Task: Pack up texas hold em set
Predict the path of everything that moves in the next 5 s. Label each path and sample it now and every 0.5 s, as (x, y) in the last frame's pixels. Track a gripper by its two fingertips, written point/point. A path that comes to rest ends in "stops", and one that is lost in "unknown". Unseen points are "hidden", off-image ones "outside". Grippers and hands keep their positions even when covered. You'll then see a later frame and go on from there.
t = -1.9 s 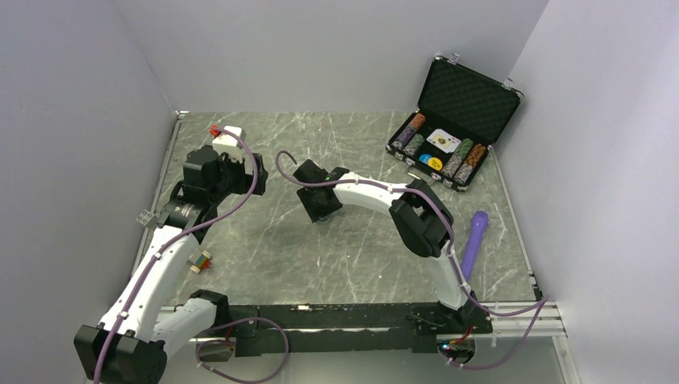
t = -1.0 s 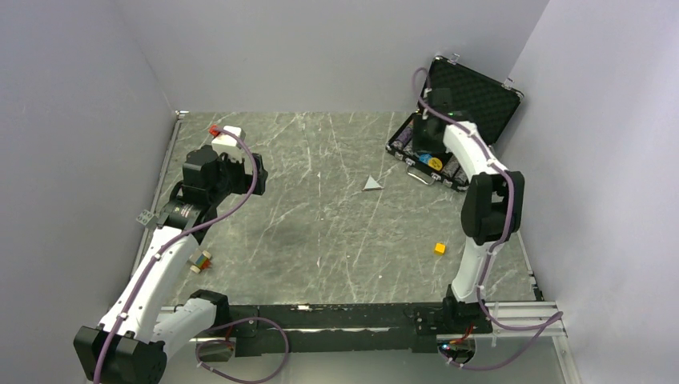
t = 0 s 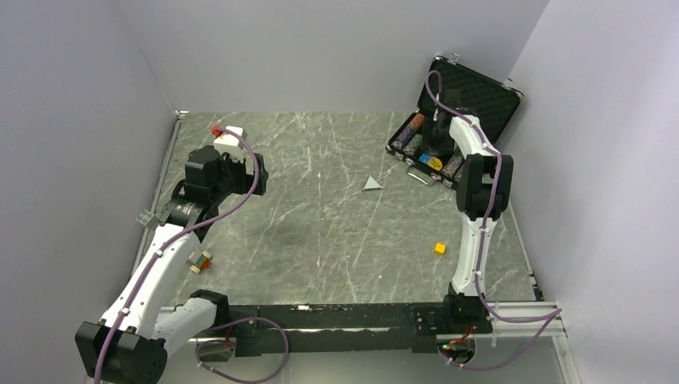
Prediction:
clear triangular marker: (372, 185) (372, 185) (372, 185) (372, 185) (372, 185) (372, 185) (372, 185) (374, 181) (378, 172) hidden (441, 140)
robot's right gripper: (424, 153)/(438, 154) (422, 151)/(440, 154) (393, 149)/(414, 148) (366, 178)/(387, 171) (363, 186)/(384, 176) (360, 190)/(381, 180) (362, 189)/(381, 180) (364, 188)/(379, 181) (375, 165)/(391, 159) (425, 124)/(442, 122) (430, 138)/(447, 140)

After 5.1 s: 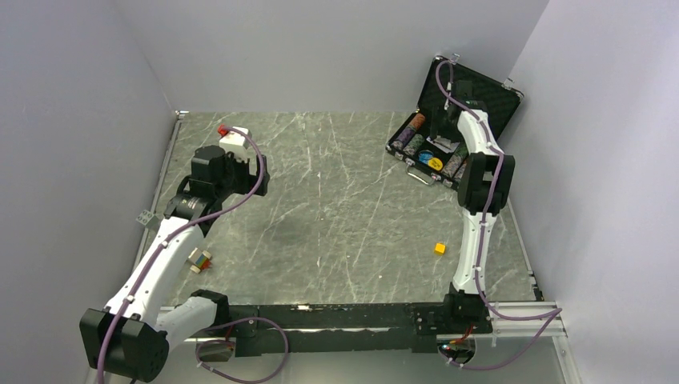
robot's right gripper: (433, 140)/(450, 142) (433, 142)/(450, 145) (433, 141)/(449, 144) (428, 141)/(451, 145) (446, 102)/(472, 107) (477, 79)/(500, 89) (486, 78)/(510, 87) (485, 87)/(509, 94) (492, 79)/(517, 86) (500, 69)/(524, 76) (488, 77)/(511, 83)

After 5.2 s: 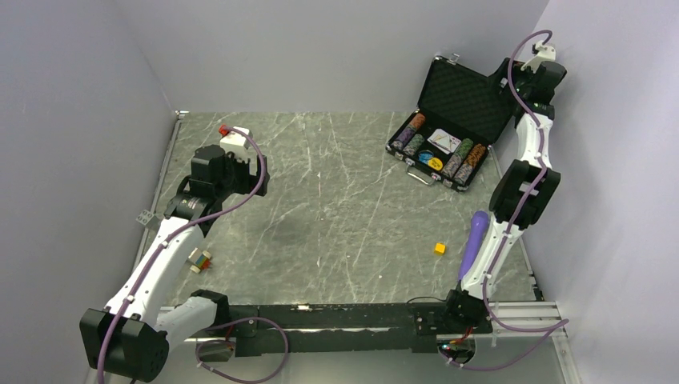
black poker case: (454, 123) (453, 124) (443, 139) (438, 148) stops
robot's right gripper: (487, 79)/(510, 84) (484, 83)/(507, 86) (455, 104)/(475, 108) (444, 122)/(468, 127) (443, 152)/(467, 158) (438, 176)/(454, 182) (440, 181)/(447, 183) (445, 175)/(450, 178) (445, 176)/(450, 178) (445, 182)/(449, 184) (444, 189)/(448, 191)

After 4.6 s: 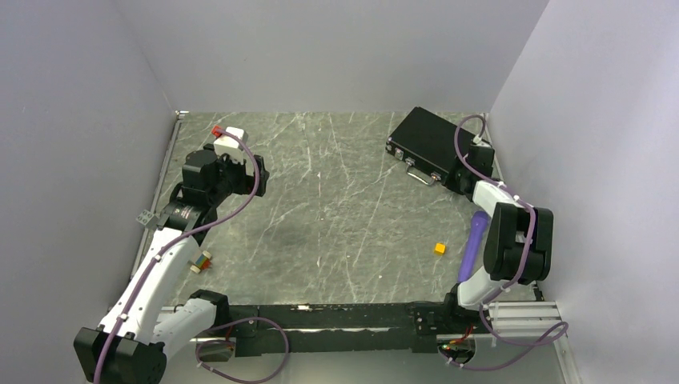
robot's right gripper: (444, 182)/(449, 184) (444, 189)/(448, 192) (444, 189)/(447, 191) (445, 187)/(449, 188) (427, 166)/(432, 167) (411, 142)/(416, 143) (405, 138)/(409, 140) (399, 142)/(402, 143) (392, 155)/(395, 157) (392, 164)/(395, 166) (400, 151)/(405, 153)

